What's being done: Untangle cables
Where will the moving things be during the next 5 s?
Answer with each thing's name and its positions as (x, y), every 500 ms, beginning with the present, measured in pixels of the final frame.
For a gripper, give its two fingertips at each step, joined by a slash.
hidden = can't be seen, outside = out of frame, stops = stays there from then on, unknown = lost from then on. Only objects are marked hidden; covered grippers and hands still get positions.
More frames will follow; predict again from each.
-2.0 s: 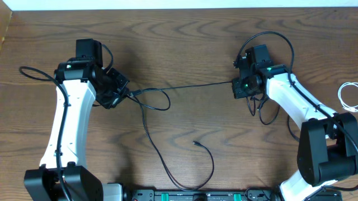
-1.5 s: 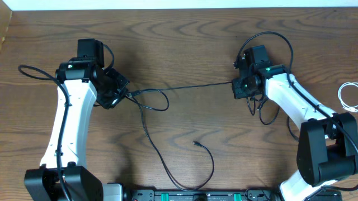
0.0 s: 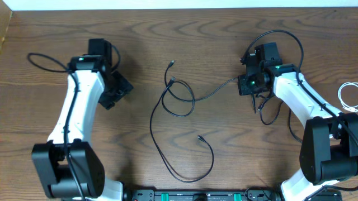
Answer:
shorter black cable: (177, 130) (177, 130) (177, 130) (177, 130) (171, 131) (165, 133) (162, 133) stops
robot's left gripper: (116, 102)/(129, 92) (139, 104)/(152, 95) (152, 111)/(166, 105) (149, 112)/(163, 107) (138, 112)/(152, 108) (126, 115)/(140, 110) (135, 115)/(136, 114) (133, 109)/(133, 108) (123, 99)/(134, 92) (145, 100)/(161, 93) (147, 103)/(163, 97)
robot's right gripper: (241, 87)/(241, 87) (231, 88)/(231, 88) (230, 88)/(230, 88) (230, 88)/(230, 88) (230, 88)/(230, 88) (230, 88)/(230, 88) (230, 88)/(230, 88) (230, 88)/(230, 88) (230, 88)/(230, 88) (229, 88)/(231, 87) (239, 87)/(239, 87)

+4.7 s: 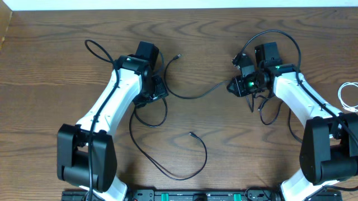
longer black cable: (256, 103) (263, 102) (274, 100) (284, 100) (284, 98) (298, 88) (326, 79) (333, 78) stops
robot's left gripper: (147, 103)/(163, 96) (147, 103)/(163, 96) (148, 102)/(164, 95) (148, 102)/(164, 95) (148, 102)/(164, 95) (148, 100)/(164, 93) (149, 99)/(165, 92) (149, 98)/(165, 91) (149, 98)/(165, 91) (133, 93)/(135, 92) (97, 105)/(117, 90)
robot's right gripper: (229, 88)/(233, 87) (242, 84)/(242, 84) (288, 88)/(288, 88) (280, 96)/(307, 104) (269, 107)/(289, 112) (294, 80)/(294, 80) (338, 56)/(338, 56) (334, 53)/outside (321, 46)/(348, 58) (253, 56)/(268, 64) (197, 99)/(206, 99)

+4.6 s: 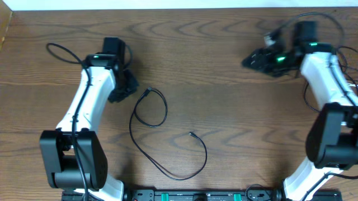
shorter black cable: (162, 133) (162, 133) (162, 133) (162, 133) (162, 133) (162, 133) (162, 130) (163, 119) (165, 110) (168, 106) (170, 102)
robot's left gripper: (124, 96)/(130, 92) (95, 106)/(117, 89) stops
robot's right gripper: (240, 65)/(251, 69) (193, 111)/(204, 109) (192, 144)/(204, 133) (210, 135)/(210, 135) (210, 130)/(214, 125) (197, 141)/(205, 130) (203, 128)/(203, 128) (201, 98)/(201, 98) (196, 63)/(196, 63) (182, 65)/(205, 54) (201, 64)/(226, 61)

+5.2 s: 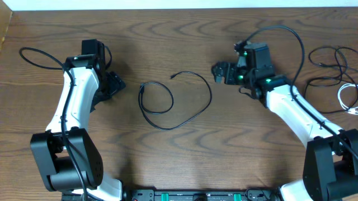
shorter black cable: (171, 100) (171, 100) (171, 100) (171, 100) (175, 100) (179, 101) (180, 101) (179, 100) (174, 97) (168, 94) (167, 95)
robot's left gripper: (94, 106)/(116, 89) (107, 95)/(121, 84) (146, 87)/(148, 86) (167, 87)/(169, 86) (178, 97)/(179, 96) (190, 104)/(192, 103) (195, 103)/(196, 103) (156, 96)/(160, 93) (139, 99)/(159, 85) stops
robot's right gripper: (213, 69)/(236, 71) (210, 82)/(232, 86) (207, 83)/(229, 86) (207, 83)/(229, 86) (207, 84)/(229, 90) (206, 102)/(222, 112) (200, 104)/(215, 113) (195, 108)/(209, 113) (174, 83)/(194, 85) (178, 86)/(194, 83) (170, 98)/(186, 87)

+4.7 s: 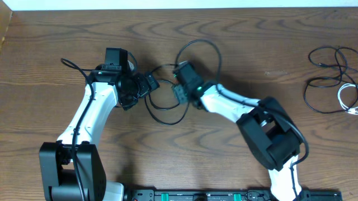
shorter black cable: (167, 94) (168, 95) (177, 95) (183, 94) (194, 95) (222, 94) (250, 90) (259, 87) (251, 87) (251, 87) (255, 80)
robot's right gripper: (177, 91)/(193, 85) (175, 95)/(190, 84) (196, 89)/(205, 82) (202, 89)/(211, 83) (218, 87)/(218, 87) (246, 88)/(246, 88) (281, 88)/(284, 89) (272, 89)/(280, 91) (232, 85)/(254, 79) (220, 100)/(239, 86) (240, 92)/(240, 92)

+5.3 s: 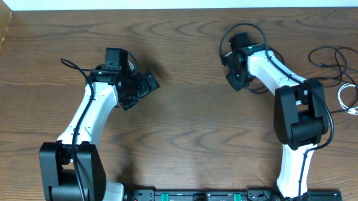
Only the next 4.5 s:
shorter black cable: (261, 70) (282, 61) (281, 61) (277, 63) stops
robot's right gripper: (241, 83)/(241, 83) (264, 76)/(268, 76) (252, 79)/(276, 78) (244, 69)/(269, 66) (244, 65)/(269, 62) (244, 65)/(269, 62) (239, 61)/(265, 56) (255, 34)/(291, 26) (289, 49)/(339, 37) (279, 76)/(324, 66)

